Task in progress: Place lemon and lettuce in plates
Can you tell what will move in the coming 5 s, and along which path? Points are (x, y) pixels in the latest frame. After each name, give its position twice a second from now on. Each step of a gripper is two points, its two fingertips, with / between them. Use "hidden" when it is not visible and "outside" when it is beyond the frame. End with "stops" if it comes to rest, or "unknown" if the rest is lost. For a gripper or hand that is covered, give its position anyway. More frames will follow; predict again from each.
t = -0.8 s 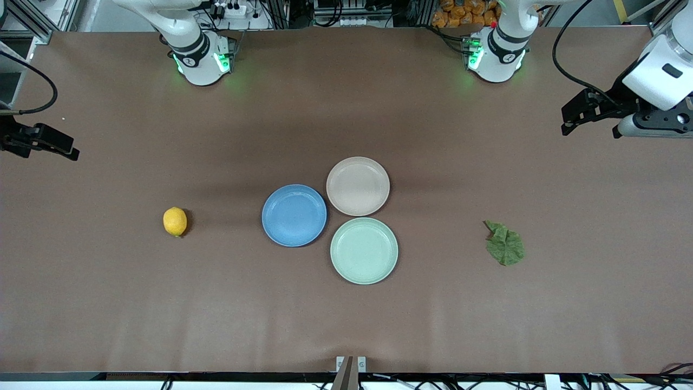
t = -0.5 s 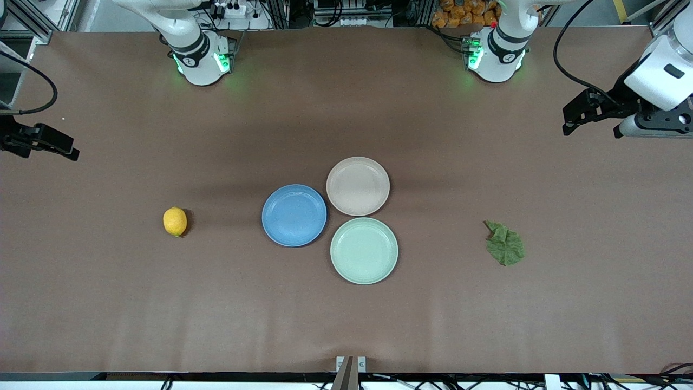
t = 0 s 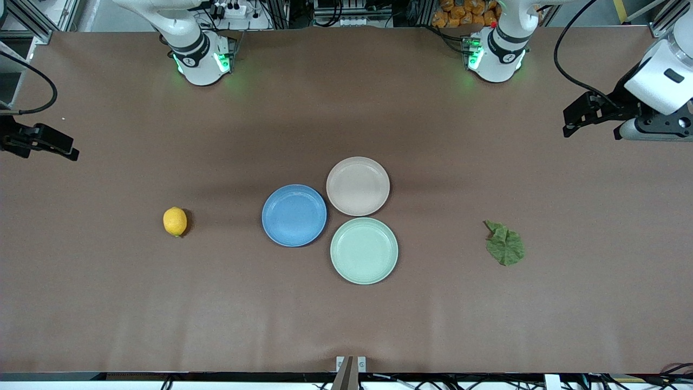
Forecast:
yellow lemon: (175, 222) (175, 222) (175, 222) (175, 222) (175, 222) (175, 222) (175, 223) (174, 225) (194, 223) (223, 220) (251, 217)
green lettuce leaf: (505, 244) (505, 244) (505, 244) (505, 244) (505, 244) (505, 244) (506, 245) (506, 246) (479, 238) (439, 227) (400, 217)
robot's left gripper: (566, 134)/(612, 136) (552, 154)/(596, 156) (529, 199)/(567, 201) (509, 227)/(542, 229) (498, 238)/(529, 241) (493, 235)/(522, 238) (492, 234)/(520, 237) (499, 238)/(512, 239) (503, 243)/(505, 243) (467, 240)/(469, 240) (404, 213)/(405, 213)
robot's right gripper: (32, 154)/(76, 156) (33, 155)/(77, 157) (42, 156)/(84, 158) (83, 188)/(119, 190) (116, 204)/(148, 206) (139, 213)/(168, 215) (153, 218)/(181, 220) (168, 222)/(191, 224) (173, 224)/(191, 226) (201, 221)/(220, 223) (240, 213)/(259, 215)

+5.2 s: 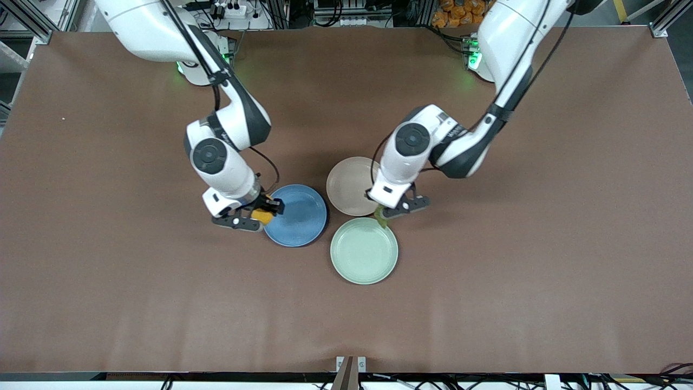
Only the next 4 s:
yellow lemon: (262, 216) (286, 219) (290, 217) stops
green lettuce leaf: (384, 212) (364, 194) (369, 191) stops
robot's left gripper: (383, 200)/(384, 199) (361, 181)/(362, 181) (358, 176)/(378, 170) (398, 215)/(425, 202) (472, 243)/(501, 231) (493, 214)/(524, 203) (518, 179)/(551, 173) (539, 171)/(577, 167) (551, 139)/(596, 141)
robot's right gripper: (256, 211)/(275, 213) (280, 214)/(298, 216) (284, 216)/(302, 218) (277, 217)/(305, 220) (262, 222)/(293, 227) (185, 227)/(220, 230) (110, 216)/(146, 220) (51, 196)/(93, 201) (2, 153)/(50, 157)

